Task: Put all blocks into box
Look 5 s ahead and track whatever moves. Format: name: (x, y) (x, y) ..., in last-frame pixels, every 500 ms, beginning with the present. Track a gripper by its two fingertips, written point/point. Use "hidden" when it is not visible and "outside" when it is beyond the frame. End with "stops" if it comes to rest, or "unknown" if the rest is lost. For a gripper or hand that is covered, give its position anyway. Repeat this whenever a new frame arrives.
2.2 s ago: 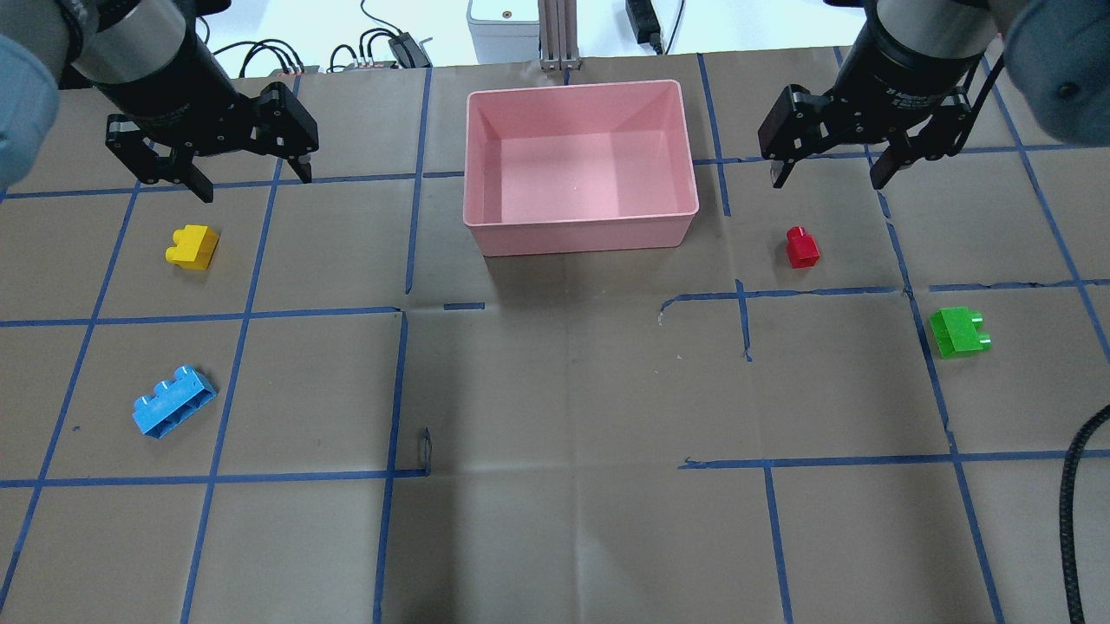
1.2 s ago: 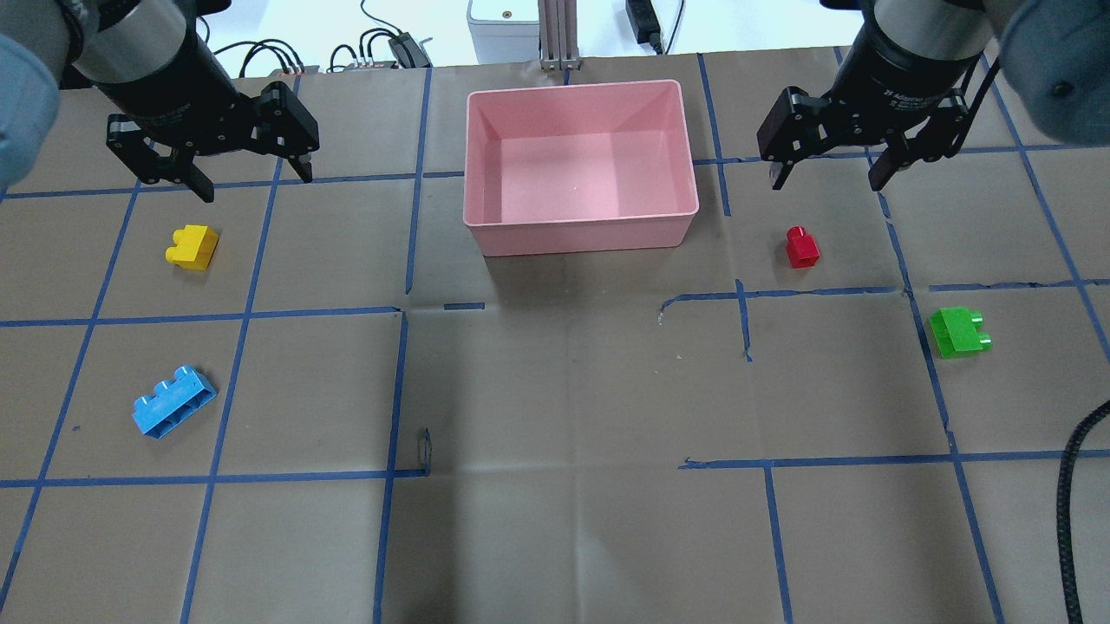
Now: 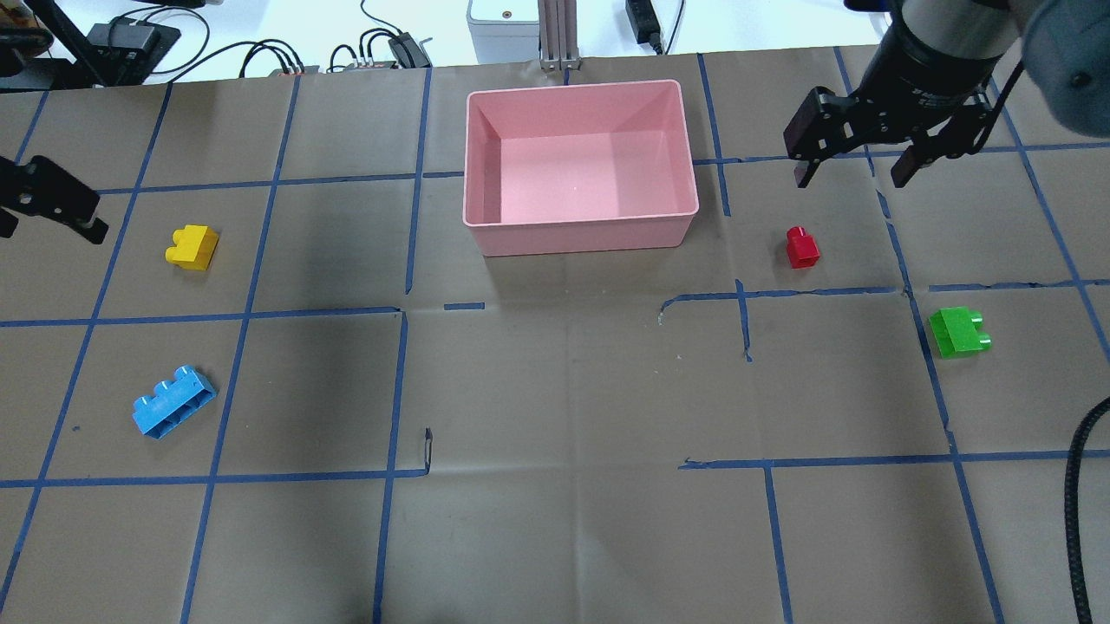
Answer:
blue block: (173, 400) (173, 400) (173, 400) (173, 400) (173, 400) (173, 400) (173, 400) (164, 394) (127, 344) (102, 234) (164, 141)
green block: (959, 331) (959, 331) (959, 331) (959, 331) (961, 332) (965, 336) (969, 340) (1008, 248) (910, 115) (694, 74) (597, 124)
robot's left gripper: (21, 232)/(103, 238) outside/(32, 334) (51, 335)/(89, 380) (115, 347)/(153, 386) (160, 363)/(195, 401) (175, 374)/(206, 414) (177, 374)/(204, 411) (177, 378)/(197, 404) (128, 328)/(156, 350) (82, 210)/(121, 221) (149, 125)/(194, 124)
robot's right gripper: (807, 183)/(895, 184) (944, 217)/(1021, 209) (967, 272)/(1040, 263) (948, 303)/(1015, 295) (933, 321)/(997, 314) (927, 331)/(985, 325) (946, 340)/(988, 334) (999, 262)/(1045, 253) (889, 100)/(937, 89) (646, 68)/(688, 74) (574, 109)/(618, 118)

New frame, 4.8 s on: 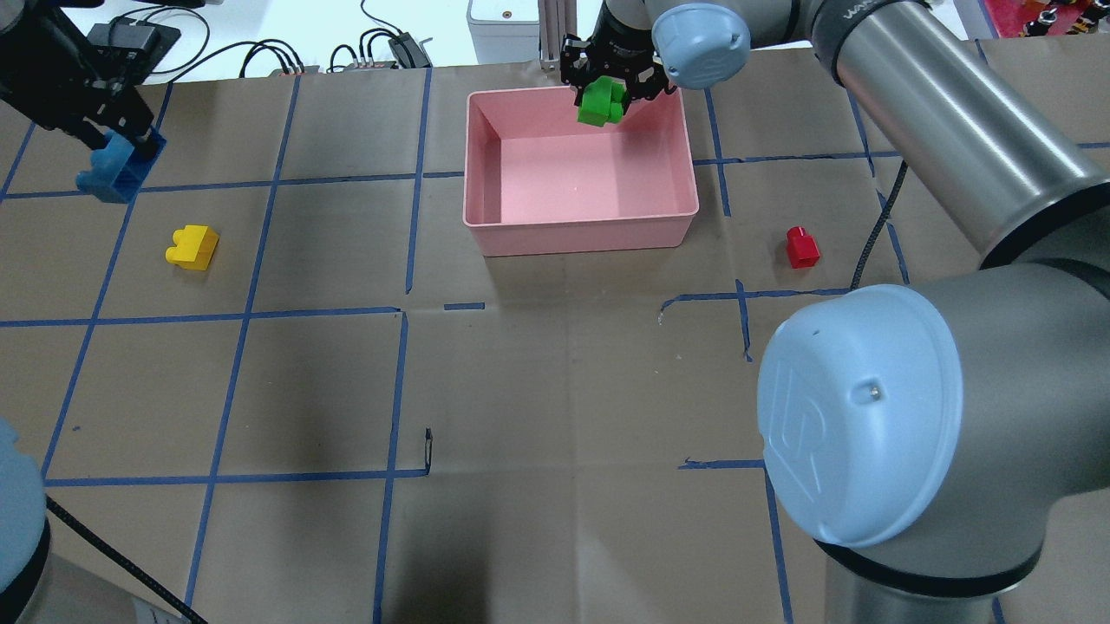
blue block: (120, 163) (253, 99) (405, 104) (520, 128) (546, 170) stops
green block: (600, 101) (591, 172) stops
red block: (801, 246) (801, 246) (801, 246) (801, 246) (801, 246) (801, 246) (801, 246) (802, 248) (794, 211) (721, 153) (639, 112)
robot's left gripper: (110, 150)/(154, 152) (238, 92)/(282, 85) (396, 83)/(438, 70) (507, 121)/(544, 108) (505, 121)/(561, 101) (394, 67)/(461, 48) (230, 71)/(298, 60) (101, 117)/(161, 115) (133, 185)/(186, 187) (176, 229)/(222, 236) (167, 241)/(211, 248)
robot's right gripper: (582, 100)/(622, 109) (574, 103)/(634, 115) (687, 78)/(748, 80) (765, 138)/(827, 134) (776, 226)/(836, 223) (772, 266)/(829, 264) (781, 255)/(834, 253) (792, 260)/(818, 259) (785, 232)/(808, 232) (718, 142)/(741, 142) (613, 123)/(636, 128)

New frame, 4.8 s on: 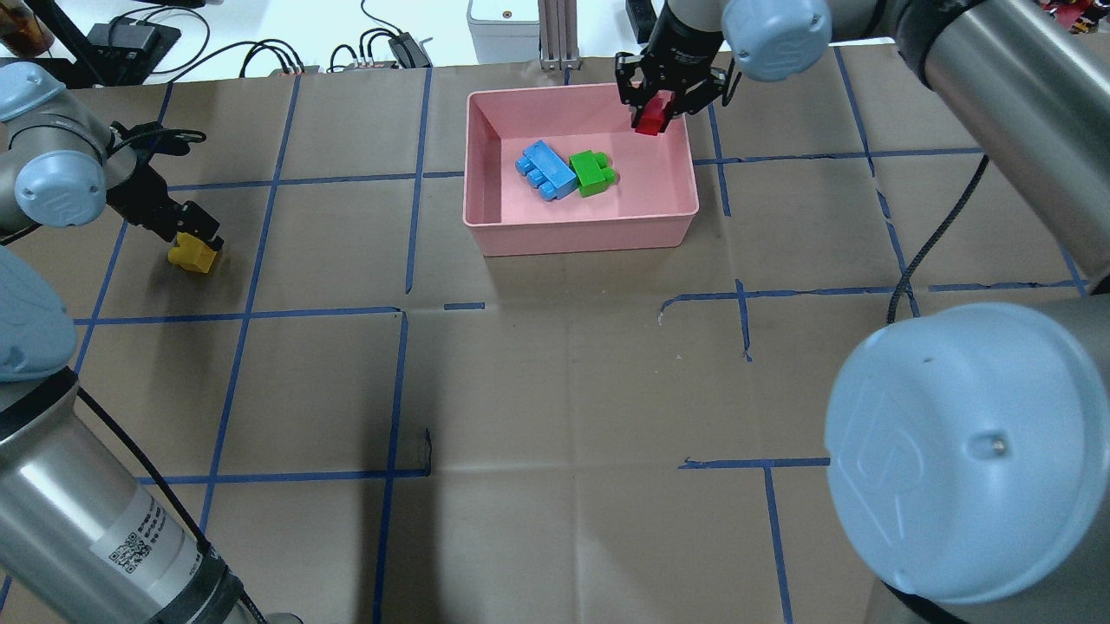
yellow block: (194, 251) (189, 250) (183, 246) (155, 199) (177, 120) (321, 73) (487, 102) (529, 131) (543, 140) stops
red block: (652, 113) (612, 109) (645, 170) (656, 191) stops
robot's left gripper: (175, 238)/(219, 246) (165, 243)/(205, 249) (170, 243)/(201, 247) (147, 207)/(179, 213) (141, 112)/(181, 113) (308, 84)/(349, 70) (468, 114)/(504, 97) (511, 135)/(557, 110) (461, 102)/(521, 78) (316, 115)/(392, 108) (233, 197)/(318, 192)
robot's right gripper: (637, 123)/(660, 127) (595, 119)/(622, 126) (580, 110)/(641, 127) (588, 107)/(650, 123) (651, 65)/(724, 73) (717, 182)/(798, 183) (760, 238)/(849, 235) (774, 219)/(868, 217) stops

